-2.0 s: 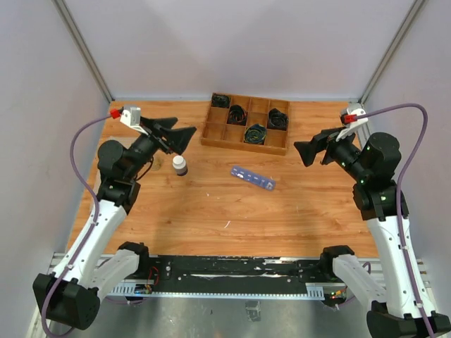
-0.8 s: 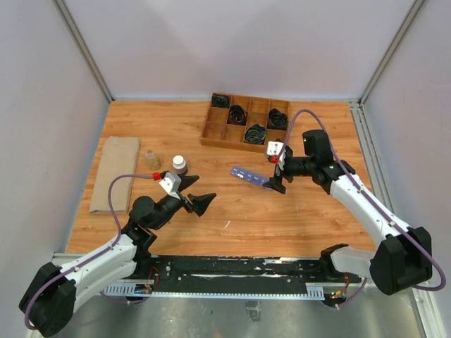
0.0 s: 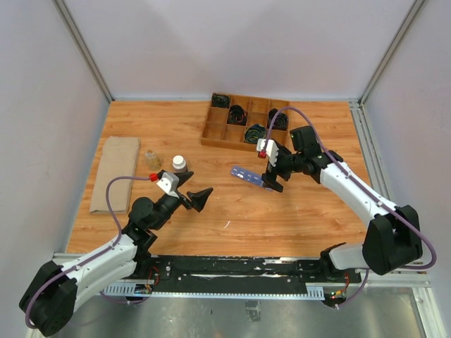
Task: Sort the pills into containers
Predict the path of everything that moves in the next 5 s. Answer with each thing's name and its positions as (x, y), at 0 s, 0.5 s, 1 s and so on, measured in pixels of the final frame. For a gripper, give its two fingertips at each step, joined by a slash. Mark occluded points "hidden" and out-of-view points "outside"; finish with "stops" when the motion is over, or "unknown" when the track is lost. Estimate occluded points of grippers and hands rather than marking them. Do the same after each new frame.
blue pill organizer: (253, 178) (253, 178) (253, 178) (253, 178) (253, 178) (253, 178) (253, 178) (251, 180) (244, 192) (239, 194) (237, 198)
robot's left gripper: (193, 172)/(212, 187) (194, 173)/(213, 187) (194, 173)/(213, 186) (194, 173)/(213, 187) (194, 173)/(213, 187) (194, 173)/(213, 187) (194, 173)/(213, 187) (198, 176)/(215, 188) (206, 187)/(214, 189) (211, 196)/(219, 195) (218, 199)/(225, 198)
robot's right gripper: (263, 185)/(268, 161) (263, 184)/(268, 161) (258, 180)/(265, 161) (253, 186)/(258, 169) (254, 184)/(259, 169) (253, 186)/(258, 173) (252, 184)/(255, 177) (251, 185)/(253, 177) (246, 199)/(244, 189) (243, 201)/(241, 190) (241, 204)/(238, 193)

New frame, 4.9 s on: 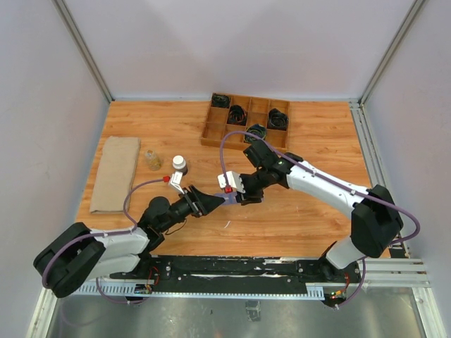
blue pill organizer: (237, 198) (237, 198) (237, 198) (238, 198) (239, 199) (240, 201) (241, 203) (248, 201) (257, 198) (254, 201) (251, 202)
robot's left gripper: (217, 199)/(224, 198) (224, 199)/(229, 198) (227, 198)/(229, 197) (227, 196)/(229, 195) (226, 199)/(228, 198) (227, 200)/(229, 200) (226, 202)/(229, 202) (238, 199)/(241, 198) (249, 196)/(251, 195) (242, 198)/(249, 196) (225, 197)/(238, 196)
robot's right gripper: (241, 204)/(238, 193) (241, 204)/(238, 193) (241, 204)/(237, 193) (242, 201)/(239, 189) (243, 196)/(241, 179) (243, 190)/(243, 177) (243, 194)/(243, 175) (247, 187)/(249, 165) stops

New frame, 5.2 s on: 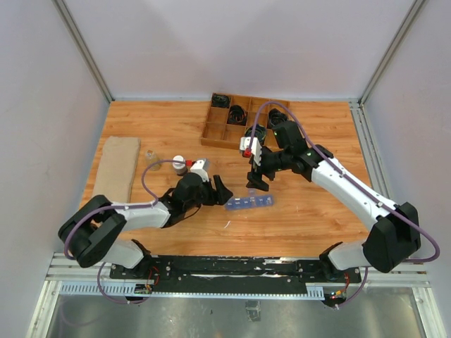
white-capped pill bottle: (180, 165) (180, 165) (180, 165) (180, 165) (180, 165) (180, 165) (180, 165) (180, 165) (179, 166) (187, 168) (216, 185)
robot's left gripper: (218, 192)/(232, 193) (193, 172)/(216, 176) (179, 161)/(202, 163) (178, 156)/(200, 157) (168, 145)/(189, 142) (168, 154)/(185, 152) (169, 157)/(184, 156) (170, 159)/(183, 158) (172, 159)/(182, 159) (176, 158)/(186, 158) (211, 181)/(218, 183)
robot's right gripper: (247, 185)/(249, 163) (246, 187)/(247, 163) (246, 187)/(248, 161) (248, 191)/(252, 166) (250, 189)/(253, 165) (249, 189)/(253, 165) (249, 190)/(253, 165) (249, 190)/(252, 165) (249, 190)/(252, 165) (249, 191)/(251, 167) (253, 203)/(250, 174)

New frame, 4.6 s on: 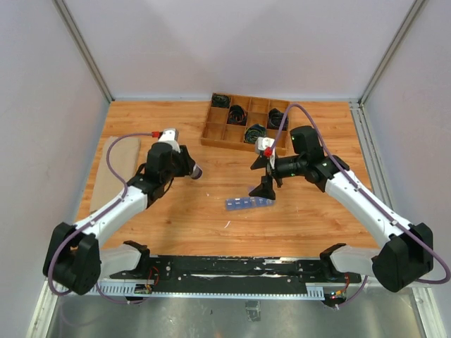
white-capped pill bottle: (192, 169) (227, 191) (238, 194) (241, 191) (243, 190) (244, 190) (245, 190) (245, 190) (250, 193) (254, 196) (256, 198)
robot's left gripper: (184, 162)/(194, 161) (217, 182)/(223, 185) (227, 184)/(233, 186) (230, 181)/(236, 183) (232, 181)/(237, 183) (234, 181)/(239, 183) (234, 182)/(240, 184) (235, 182)/(240, 184) (232, 179)/(240, 184) (227, 189)/(233, 218) (243, 183)/(247, 213)
robot's right gripper: (249, 193)/(251, 168) (252, 206)/(249, 177) (247, 199)/(248, 172) (238, 204)/(239, 179) (237, 201)/(238, 179) (235, 203)/(235, 184) (235, 201)/(235, 185) (235, 201)/(236, 186) (241, 204)/(239, 188) (249, 208)/(245, 193) (251, 210)/(247, 194)

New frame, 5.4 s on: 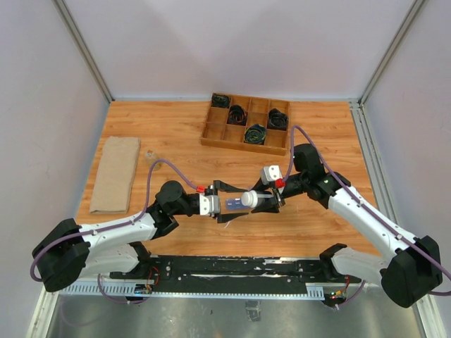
robot's left gripper: (248, 193)/(249, 214) (247, 192)/(249, 211) (248, 192)/(250, 208) (248, 193)/(250, 207) (248, 193)/(250, 204) (239, 194)/(240, 194) (227, 186)/(236, 215) (244, 183)/(249, 209) (246, 185)/(249, 206) (248, 187)/(250, 201) (246, 188)/(249, 199)

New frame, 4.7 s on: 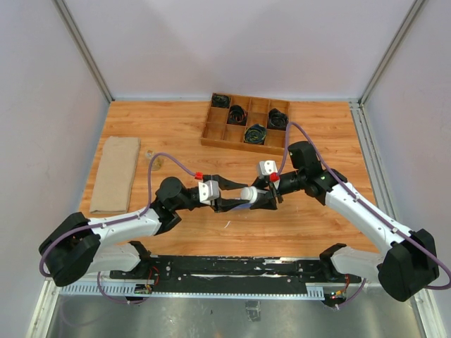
robot's left gripper: (248, 188)/(249, 200) (246, 189)/(249, 198) (247, 187)/(253, 192) (247, 187)/(253, 189) (244, 188)/(253, 189) (231, 201)/(240, 215) (225, 179)/(234, 207) (244, 180)/(246, 205) (247, 184)/(248, 203) (249, 187)/(249, 202) (248, 188)/(250, 199)

